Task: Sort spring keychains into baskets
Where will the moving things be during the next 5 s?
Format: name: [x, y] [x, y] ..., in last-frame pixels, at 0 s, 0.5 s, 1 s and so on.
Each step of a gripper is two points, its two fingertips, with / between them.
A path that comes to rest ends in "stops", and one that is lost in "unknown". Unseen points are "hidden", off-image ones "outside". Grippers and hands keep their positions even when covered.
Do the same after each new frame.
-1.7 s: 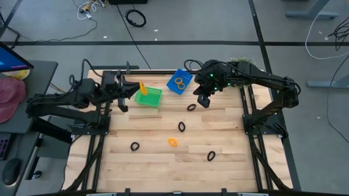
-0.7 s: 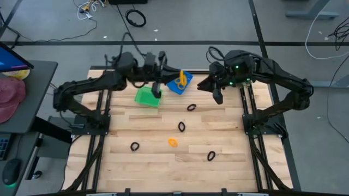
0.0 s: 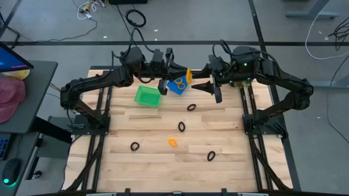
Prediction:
orange spring keychain: [189, 76] [188, 76] [188, 76] [192, 80] [209, 85] [190, 85] [186, 63] [189, 52] [182, 67] [181, 75] [181, 83]
robot's left gripper: [190, 71]/[190, 71] [189, 70]/[189, 70] [190, 65]/[190, 70] [184, 70]/[183, 80] [176, 71]/[177, 81] [174, 76]/[175, 86] [169, 73]/[172, 81] stops
robot's right gripper: [191, 86]/[191, 78] [190, 82]/[189, 81] [190, 81]/[190, 81] [200, 81]/[200, 81] [212, 83]/[212, 83] [192, 83]/[192, 83] [189, 60]/[189, 60] [191, 50]/[191, 50] [184, 64]/[184, 64] [183, 78]/[183, 78] [183, 82]/[183, 82]

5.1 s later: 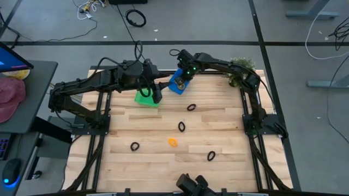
robot's right gripper: [182, 82]/[182, 82] [179, 83]/[179, 83] [179, 85]/[181, 84] [191, 81]/[192, 79] [211, 77]/[212, 74] [216, 89]/[216, 85] [227, 120]/[223, 111] [227, 142]/[224, 135] [221, 151]/[219, 144] [218, 156]/[216, 149] [217, 157]/[216, 151]

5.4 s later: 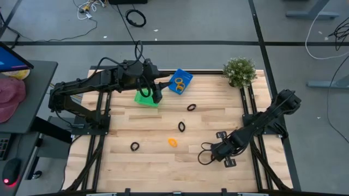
black spring keychain: [214, 156] [216, 138] [216, 119] [210, 101] [183, 92] [170, 88] [168, 85] [168, 85] [154, 84] [136, 70] [141, 58]
robot's left gripper: [170, 75]/[172, 82] [170, 75]/[172, 82] [170, 75]/[172, 82] [170, 75]/[172, 82] [171, 80]/[172, 88] [170, 79]/[171, 87] [170, 79]/[171, 84] [170, 81]/[171, 82] [155, 80]/[156, 80] [133, 66]/[134, 66] [139, 54]/[140, 55]
robot's right gripper: [221, 153]/[221, 153] [221, 138]/[221, 138] [222, 109]/[222, 109] [221, 101]/[221, 101] [192, 91]/[192, 91] [175, 85]/[175, 85] [175, 85]/[175, 85] [176, 87]/[177, 84] [197, 85]/[198, 78] [199, 85]/[200, 79] [198, 82]/[199, 77]

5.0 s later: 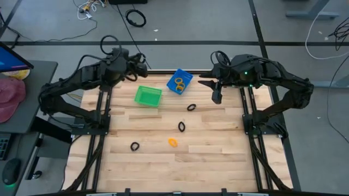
black spring keychain: [141, 58] [141, 60] [146, 75] [146, 88] [146, 94] stops
robot's left gripper: [139, 54]/[140, 55] [138, 61]/[139, 61] [141, 77]/[142, 77] [145, 88]/[145, 88] [144, 94]/[145, 94] [144, 93]/[145, 94] [143, 94]/[146, 94] [143, 88]/[148, 89] [152, 73]/[154, 74] [157, 73]/[157, 73] [151, 79]/[151, 79]

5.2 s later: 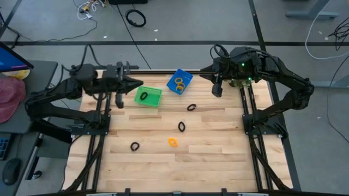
robot's left gripper: [143, 83]/[143, 83] [126, 95]/[126, 95] [107, 99]/[107, 99] [111, 105]/[111, 105] [107, 120]/[107, 120] [112, 122]/[112, 127] [128, 127]/[127, 134] [129, 136]/[130, 143] [130, 139]/[133, 144] [131, 143]/[135, 147] [131, 144]/[132, 145]
robot's right gripper: [200, 76]/[201, 71] [198, 74]/[200, 69] [194, 75]/[195, 71] [192, 76]/[194, 72] [192, 76]/[194, 73] [194, 78]/[196, 74] [195, 79]/[196, 75] [196, 79]/[197, 75] [194, 78]/[196, 74] stops

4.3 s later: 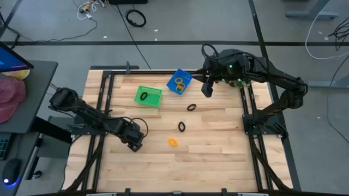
black spring keychain: [135, 146] [134, 146] [133, 146] [131, 146] [125, 134] [130, 96] [131, 78] [133, 60] [139, 56] [142, 67] [145, 78]
robot's left gripper: [129, 141]/[133, 145] [131, 143]/[133, 146] [133, 144]/[133, 145] [132, 134]/[132, 134] [143, 112]/[143, 112] [127, 93]/[127, 93] [127, 76]/[127, 77] [132, 57]/[133, 57] [136, 56]/[136, 56] [140, 73]/[140, 73] [143, 80]/[143, 80]

